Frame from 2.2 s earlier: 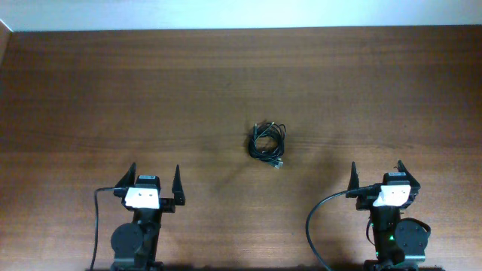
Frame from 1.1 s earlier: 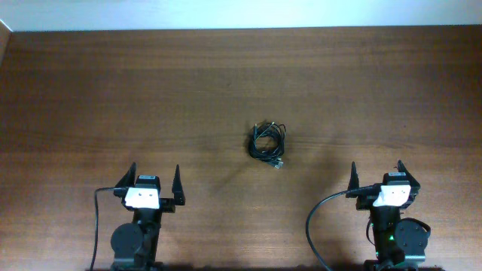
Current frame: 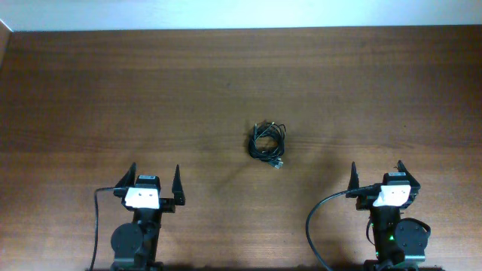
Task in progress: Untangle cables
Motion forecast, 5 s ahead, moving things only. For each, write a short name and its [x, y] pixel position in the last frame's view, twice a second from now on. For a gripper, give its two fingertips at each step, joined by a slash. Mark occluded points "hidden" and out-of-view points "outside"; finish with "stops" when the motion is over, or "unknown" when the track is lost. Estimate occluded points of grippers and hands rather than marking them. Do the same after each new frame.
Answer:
robot's left gripper: [135, 165]/[176, 167] [135, 165]/[176, 167] [135, 165]/[176, 167] [135, 165]/[176, 167] [135, 165]/[175, 167] [134, 165]/[175, 166] [119, 157]/[165, 158] [57, 142]/[131, 152] [163, 106]/[175, 109] [188, 119]/[214, 112] [245, 141]/[246, 141]

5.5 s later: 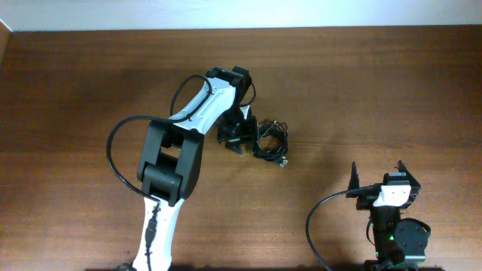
coiled black cable bundle: [270, 142] [270, 142] [270, 142] [270, 142] [267, 143] [247, 140] [236, 138] stops
robot's left gripper: [244, 154]/[254, 152] [243, 154]/[256, 152] [243, 152]/[243, 152] [252, 134]/[261, 136] [255, 130]/[264, 132] [232, 120]/[232, 120] [194, 127]/[203, 126] [205, 125]/[208, 123] [183, 107]/[183, 107] [187, 143]/[196, 141] [199, 135]/[199, 135]
robot's right gripper: [356, 164]/[398, 162] [356, 164]/[398, 162] [356, 164]/[398, 162] [356, 164]/[398, 162] [356, 164]/[398, 162] [356, 164]/[398, 162] [353, 164]/[395, 162] [335, 168]/[372, 155] [339, 142]/[373, 124] [308, 133]/[318, 138] [280, 145]/[294, 146]

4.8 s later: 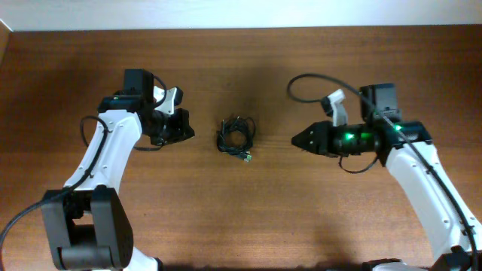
coiled black cable bundle: [236, 138] [238, 146] [241, 153] [244, 161] [241, 162] [234, 165] [235, 165] [239, 166] [231, 168] [228, 169] [223, 167]
robot's left gripper: [193, 134]/[193, 134] [193, 141]/[197, 140] [194, 154]/[199, 153] [206, 155]/[215, 153] [210, 154]/[210, 154] [210, 154]/[210, 154] [208, 169]/[216, 167] [221, 168]/[221, 168] [215, 174]/[215, 174] [212, 141]/[223, 140] [214, 152]/[229, 155]
robot's right gripper: [294, 141]/[300, 142] [250, 139]/[264, 139] [251, 148]/[259, 149] [253, 160]/[264, 161] [265, 166]/[268, 166] [252, 191]/[253, 191] [244, 165]/[261, 164] [247, 167]/[263, 166] [247, 167]/[264, 167] [260, 167]/[260, 167] [306, 165]/[309, 166]

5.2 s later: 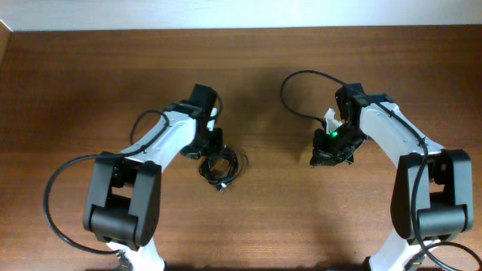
coiled black cable bundle: [221, 166] [207, 157] [207, 158] [213, 157] [221, 152] [227, 149] stops
robot's left gripper: [210, 151]/[210, 151] [177, 133]/[200, 128] [186, 137]/[204, 144] [205, 151]/[220, 149] [215, 137]/[222, 137] [205, 141]/[216, 140] [208, 156]/[220, 153] [196, 158]/[209, 156] [214, 161]/[220, 159] [196, 171]/[200, 171] [211, 163]/[215, 161]
robot's right gripper: [311, 163]/[311, 163] [291, 167]/[291, 167] [290, 167]/[293, 168] [286, 170]/[293, 172] [269, 170]/[287, 173] [262, 164]/[281, 166] [258, 147]/[270, 146] [263, 164]/[277, 165] [263, 164]/[277, 165] [263, 164]/[277, 165] [256, 144]/[268, 142]

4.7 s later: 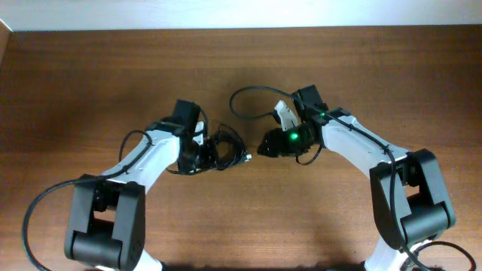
coiled black cable bundle: [227, 149] [227, 150] [232, 146] [231, 151] [234, 173] [233, 167] [227, 160] [229, 159] [227, 158] [227, 169] [227, 170]
robot's left gripper: [210, 168]/[216, 166] [211, 165]/[213, 164] [206, 165]/[213, 161] [206, 155]/[214, 149] [202, 157]/[218, 151] [205, 157]/[223, 156] [203, 150]/[222, 150] [207, 166]/[224, 166] [205, 146]/[224, 146] [207, 178]/[220, 176] [211, 157]/[223, 156]
robot's right gripper: [259, 152]/[272, 152] [257, 146]/[269, 145] [247, 145]/[264, 143] [242, 145]/[243, 145] [244, 167]/[244, 167] [246, 169]/[259, 170] [245, 161]/[249, 161] [249, 145]/[263, 146] [241, 162]/[260, 162] [242, 169]/[263, 168] [248, 180]/[269, 177]

